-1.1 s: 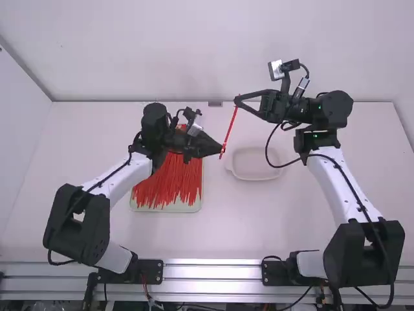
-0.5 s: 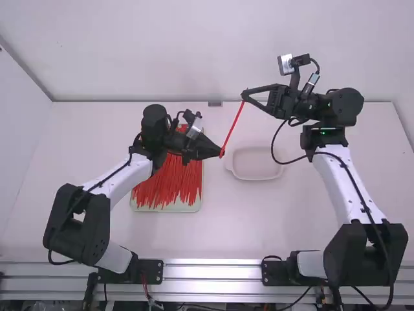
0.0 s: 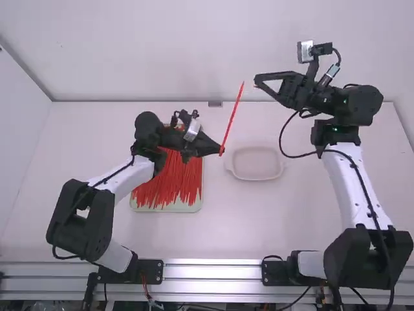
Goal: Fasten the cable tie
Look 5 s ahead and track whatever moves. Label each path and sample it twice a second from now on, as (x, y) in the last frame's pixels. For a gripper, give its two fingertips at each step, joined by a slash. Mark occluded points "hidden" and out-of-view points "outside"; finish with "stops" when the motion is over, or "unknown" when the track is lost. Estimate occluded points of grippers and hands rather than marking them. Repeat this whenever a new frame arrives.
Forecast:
red cable tie: (231, 122) (221, 93) (229, 81) (238, 75) (246, 77) (254, 79) (254, 102) (254, 124) (251, 142) (249, 159) (249, 158)
robot's left gripper: (224, 150)/(224, 150) (217, 126)/(217, 126) (223, 110)/(223, 110) (230, 111)/(230, 111) (231, 100)/(229, 119) (227, 101)/(229, 119) (223, 122)/(226, 138) (214, 125)/(223, 141) (198, 118)/(210, 131) stops
robot's right gripper: (257, 80)/(256, 79) (259, 94)/(256, 89) (233, 106)/(230, 96) (225, 99)/(224, 95) (224, 98)/(224, 98) (245, 99)/(245, 99) (251, 127)/(251, 127) (249, 134)/(249, 134) (248, 150)/(248, 150) (238, 155)/(258, 159) (241, 150)/(263, 155)

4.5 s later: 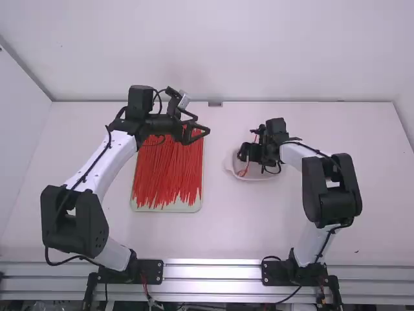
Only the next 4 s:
robot's left gripper: (198, 118)/(210, 131) (197, 121)/(208, 131) (186, 126)/(202, 136) (175, 127)/(194, 136) (151, 120)/(171, 127) (133, 124)/(147, 128) (126, 152)/(129, 152) (131, 169)/(131, 169) (135, 178)/(135, 178)
robot's right gripper: (238, 155)/(258, 159) (241, 150)/(263, 155) (247, 157)/(273, 160) (252, 159)/(279, 162) (283, 156)/(306, 158) (294, 160)/(307, 160) (299, 169)/(301, 169) (295, 180)/(295, 180) (298, 177)/(298, 177)

